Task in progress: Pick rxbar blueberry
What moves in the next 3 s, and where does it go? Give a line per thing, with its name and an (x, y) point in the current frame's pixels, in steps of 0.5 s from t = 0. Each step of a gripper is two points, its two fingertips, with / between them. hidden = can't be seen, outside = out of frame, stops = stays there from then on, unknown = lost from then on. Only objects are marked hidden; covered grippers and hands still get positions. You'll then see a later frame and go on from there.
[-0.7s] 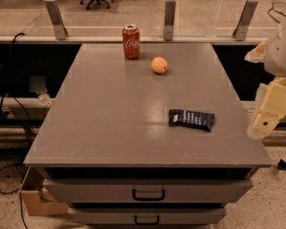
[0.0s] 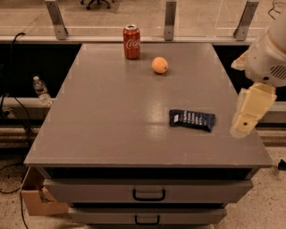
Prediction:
robot gripper: (238, 135)/(233, 66) (214, 139)/(211, 79) (201, 143)/(198, 89) (197, 142)/(193, 96) (195, 138)/(191, 103) (194, 133)/(191, 108) (194, 128)/(191, 111)

